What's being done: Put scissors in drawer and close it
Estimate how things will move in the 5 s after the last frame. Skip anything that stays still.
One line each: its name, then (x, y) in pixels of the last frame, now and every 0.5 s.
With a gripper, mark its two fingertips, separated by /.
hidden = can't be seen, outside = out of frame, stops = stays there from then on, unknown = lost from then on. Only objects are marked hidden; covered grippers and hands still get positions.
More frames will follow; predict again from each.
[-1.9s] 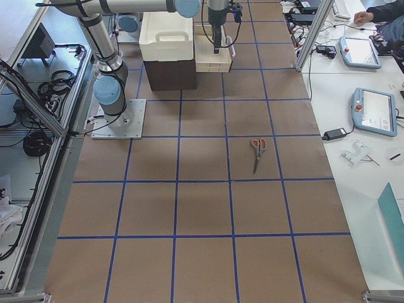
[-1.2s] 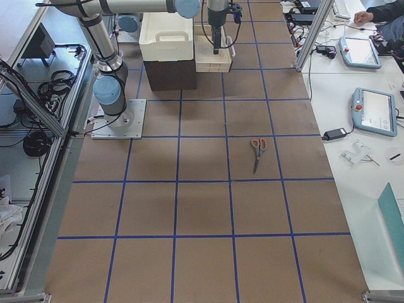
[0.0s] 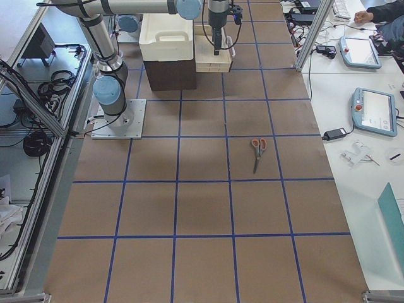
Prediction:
robot's right gripper: (215, 42)/(216, 54) (215, 41)/(217, 54) (217, 44)/(221, 56) (223, 58)/(237, 68) (231, 95)/(248, 103) (240, 129)/(259, 135) (245, 142)/(262, 146) (248, 146)/(266, 149) (249, 151)/(266, 152) (249, 153)/(266, 154) (254, 155)/(262, 155)

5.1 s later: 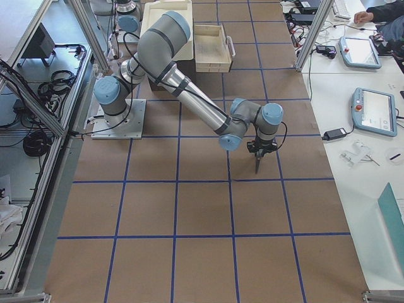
orange-handled scissors: (259, 153) (262, 143) (255, 117) (242, 81) (229, 44) (222, 39) (216, 41) (213, 45) (212, 47) stops
robot's right gripper: (255, 155)/(262, 155) (258, 145)/(264, 145) (254, 110)/(260, 110) (241, 67)/(247, 67) (226, 43)/(232, 43) (217, 36)/(223, 37) (214, 40)/(219, 41) (209, 46)/(214, 46) (205, 43)/(218, 45) (212, 33)/(227, 36) (232, 33)/(244, 41)

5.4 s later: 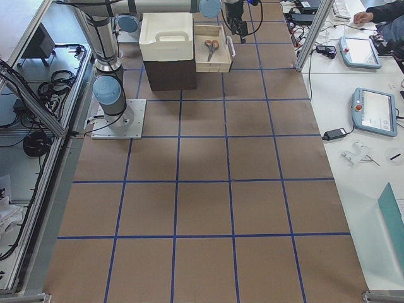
robot's left gripper: outside (237, 10)/(239, 18) (242, 30)/(246, 38) (241, 41)/(244, 49) (237, 45)/(240, 54) (233, 45)/(236, 54) (231, 45)/(234, 54) (229, 43)/(232, 52) stops
robot's right gripper: (233, 37)/(239, 46) (226, 45)/(228, 57) (227, 47)/(228, 60) (228, 45)/(229, 59) (226, 41)/(227, 54) (222, 45)/(223, 58) (221, 48)/(224, 60) (220, 46)/(223, 58) (220, 46)/(223, 58) (220, 45)/(222, 57) (219, 42)/(221, 55)

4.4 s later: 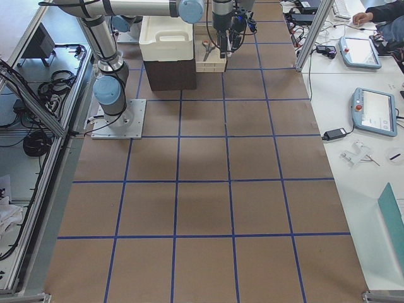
orange-handled scissors: (208, 49) (207, 49) (206, 49) (206, 49) (205, 49) (205, 49) (202, 49) (199, 49) (197, 49) hidden hidden
wooden drawer with white handle: (208, 49) (206, 49) (206, 49) (206, 49) (205, 49) (204, 49) (201, 49) (198, 49) (194, 49) (191, 49) (188, 49)
robot's left gripper: (228, 42)/(231, 51) (227, 43)/(229, 52) (228, 40)/(231, 49) (233, 41)/(236, 50) (230, 43)/(233, 52) (226, 42)/(228, 51) (223, 41)/(225, 50) (220, 39)/(222, 48) (217, 38)/(218, 47) (214, 36)/(215, 46) (211, 36)/(212, 46)

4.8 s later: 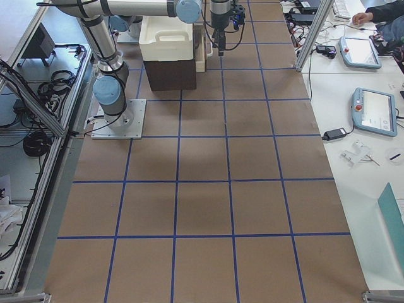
wooden drawer with white handle: (189, 49) (186, 49) (183, 49) (180, 49) stops
robot's left gripper: (212, 36)/(213, 46) (209, 35)/(209, 45) (205, 35)/(205, 45) (204, 35)/(204, 45) (202, 35)/(203, 44) (202, 33)/(202, 43) (209, 23)/(211, 32) (219, 1)/(222, 9) outside outside outside

